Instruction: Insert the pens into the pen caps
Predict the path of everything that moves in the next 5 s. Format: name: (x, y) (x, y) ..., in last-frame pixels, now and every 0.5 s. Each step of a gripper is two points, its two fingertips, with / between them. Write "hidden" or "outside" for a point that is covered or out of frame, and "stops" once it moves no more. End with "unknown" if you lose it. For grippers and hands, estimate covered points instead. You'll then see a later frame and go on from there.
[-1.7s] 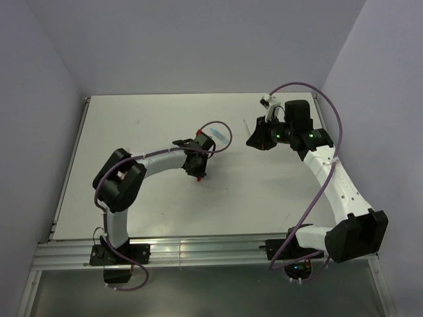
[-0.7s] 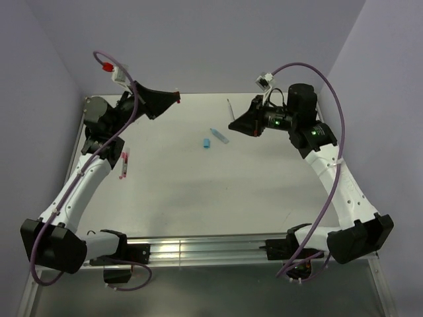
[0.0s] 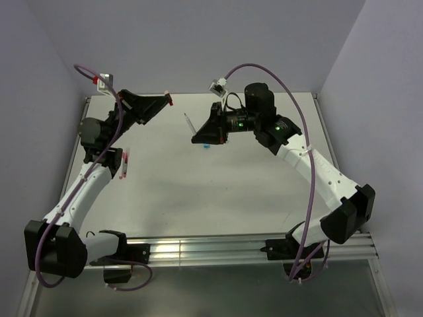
red pen cap: (169, 98) (175, 103) (179, 106) (180, 108) (180, 105) (181, 104) (182, 105) (183, 106) (184, 107) (187, 102) (189, 91)
thin white pen: (190, 126) (187, 125) (186, 124) (187, 124) (187, 121) (187, 118) (189, 120) (190, 121) (191, 121) (193, 118) (194, 107)
robot's left gripper: (169, 97)/(169, 97) (178, 103)/(178, 103) (178, 104)/(178, 104) (180, 106)/(180, 106) (183, 108)/(184, 108) (182, 103)/(182, 103) (184, 106)/(184, 106) (186, 108)/(186, 108) (186, 108)/(186, 108) (189, 105)/(189, 105) (194, 117)/(196, 119)
robot's right gripper: (191, 140)/(192, 139) (188, 141)/(189, 140) (189, 140)/(189, 139) (190, 139)/(190, 138) (188, 137)/(189, 137) (188, 131)/(188, 130) (189, 133)/(190, 133) (191, 134)/(192, 134) (191, 134)/(192, 134) (193, 133)/(194, 132) (192, 117)/(193, 116)

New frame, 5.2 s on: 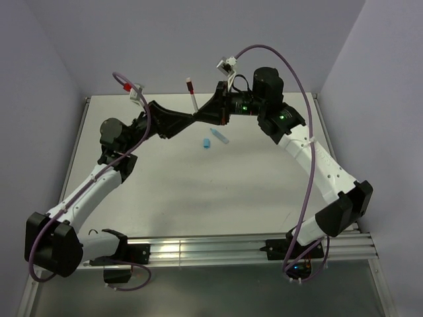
red pen cap: (190, 86) (191, 98) (188, 103) (187, 103) (188, 103) (185, 107) (186, 113) (187, 118) stops
thin white pen: (194, 102) (196, 114) (193, 118) (192, 118) (192, 118) (192, 122) (193, 128) (194, 132) (195, 134) stops
robot's left gripper: (191, 115)/(193, 118) (183, 90)/(185, 98) (186, 88)/(187, 94) (189, 90)/(189, 96) (190, 93)/(190, 94) (188, 100)/(188, 100) (189, 105)/(189, 106) (191, 112)/(191, 112) (190, 113)/(190, 113) (192, 115)/(192, 116) (193, 116)/(193, 116)
robot's right gripper: (192, 117)/(193, 116) (195, 129)/(195, 128) (191, 133)/(192, 132) (191, 133)/(191, 132) (191, 132)/(191, 131) (191, 136)/(192, 135) (193, 141)/(194, 140) (195, 146)/(195, 146) (195, 147)/(195, 146) (196, 148)/(197, 148) (199, 147)/(199, 146)

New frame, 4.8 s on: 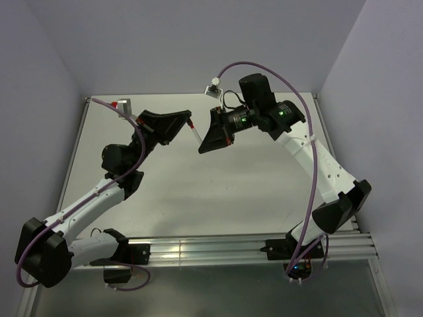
red pen cap: (189, 122) (190, 113) (195, 115) (175, 113) (152, 124) (142, 146) (136, 152) (134, 158) stops
thin white pen: (197, 135) (198, 127) (199, 131) (176, 130) (151, 139) (140, 158) (134, 163) (132, 168) stops
robot's left gripper: (193, 116)/(193, 116) (193, 110)/(193, 110) (201, 111)/(201, 111) (177, 101)/(177, 101) (153, 113)/(153, 113) (145, 143)/(146, 143) (138, 148)/(140, 148) (133, 154)/(136, 155) (128, 154)/(136, 154) (129, 128)/(139, 128) (137, 110)/(148, 113)
robot's right gripper: (198, 148)/(198, 147) (200, 142)/(201, 141) (194, 128)/(197, 119) (197, 134)/(204, 119) (204, 141)/(214, 127) (205, 143)/(216, 130) (205, 143)/(216, 130) (205, 144)/(216, 131) (205, 144)/(216, 131) (211, 135)/(223, 124) (214, 129)/(228, 121)

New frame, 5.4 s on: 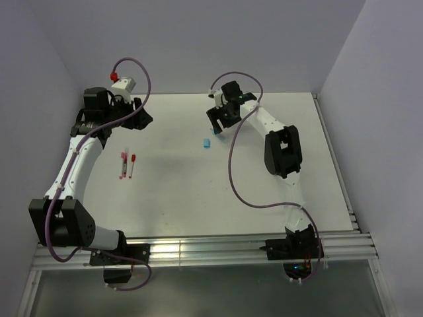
blue highlighter: (220, 136) (220, 136) (221, 137) (216, 132) (207, 124) (192, 130) (189, 133) (189, 137) (191, 144) (192, 147) (197, 146)
robot's left gripper: (141, 116)/(152, 118) (141, 119)/(152, 121) (141, 122)/(153, 124) (141, 115)/(152, 116) (148, 109)/(158, 108) (171, 121)/(180, 119) (180, 129)/(187, 126) (189, 133)/(189, 133) (190, 139)/(190, 140) (193, 143)/(192, 144) (194, 138)/(194, 142)
robot's right gripper: (215, 134)/(228, 126) (218, 137)/(227, 131) (222, 139)/(225, 137) (225, 131)/(229, 128) (214, 121)/(217, 119) (193, 135)/(197, 132) (188, 138)/(192, 135) (184, 145)/(194, 134) (190, 159)/(196, 148) (191, 164)/(193, 159) (192, 163)/(193, 161)

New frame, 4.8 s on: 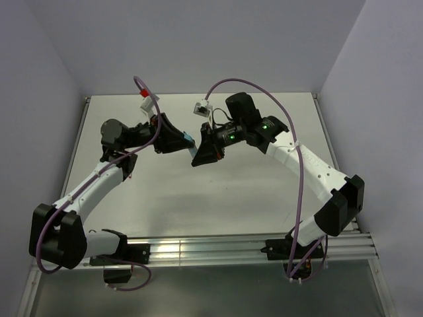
blue highlighter: (192, 147) (206, 143) (235, 130) (245, 140) (245, 143) (244, 143) (240, 138) (223, 128) (198, 119) (192, 118) (193, 115)
blue highlighter cap: hidden hidden (206, 143) (206, 143) (206, 143) (205, 143) (196, 122) (184, 99) (176, 87) (186, 93) (190, 100)
robot's left gripper: (194, 141)/(193, 143) (185, 107)/(194, 111) (184, 117)/(199, 115) (200, 134)/(213, 134) (198, 142)/(209, 143) (200, 142)/(209, 142) (202, 141)/(206, 141) (179, 71)/(183, 69) (172, 82)/(176, 79) (182, 89)/(187, 86) (186, 95)/(191, 93)
robot's right gripper: (192, 164)/(192, 162) (205, 159)/(206, 157) (232, 145)/(234, 143) (243, 156)/(245, 154) (243, 158)/(245, 157) (242, 158)/(245, 157) (240, 160)/(242, 159) (226, 132)/(228, 131) (196, 136)/(198, 134) (190, 135)/(192, 134) (192, 131)/(194, 130)

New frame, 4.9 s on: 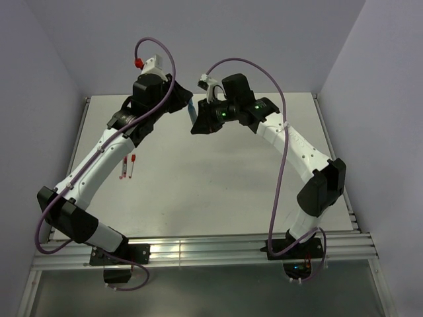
blue highlighter: (193, 115) (193, 116) (195, 117) (197, 118) (199, 110) (200, 103) (202, 112) (205, 130) (204, 131) stops
blue highlighter cap: (190, 100) (190, 100) (192, 103) (195, 106) (195, 96) (194, 87) (197, 97) (201, 115) stops
robot's left gripper: (186, 95)/(190, 93) (186, 95)/(190, 93) (186, 95)/(191, 93) (192, 103)/(197, 101) (192, 97)/(197, 95) (175, 92)/(193, 87) (172, 97)/(180, 113) (184, 100)/(183, 108) (196, 104)/(196, 108) (198, 107)/(198, 110) (199, 109)/(199, 111)
robot's right gripper: (192, 132)/(194, 130) (192, 132)/(194, 131) (195, 136)/(197, 135) (197, 136)/(199, 135) (197, 128)/(199, 127) (194, 113)/(196, 112) (200, 126)/(201, 124) (204, 150)/(204, 148) (201, 150)/(200, 149) stops

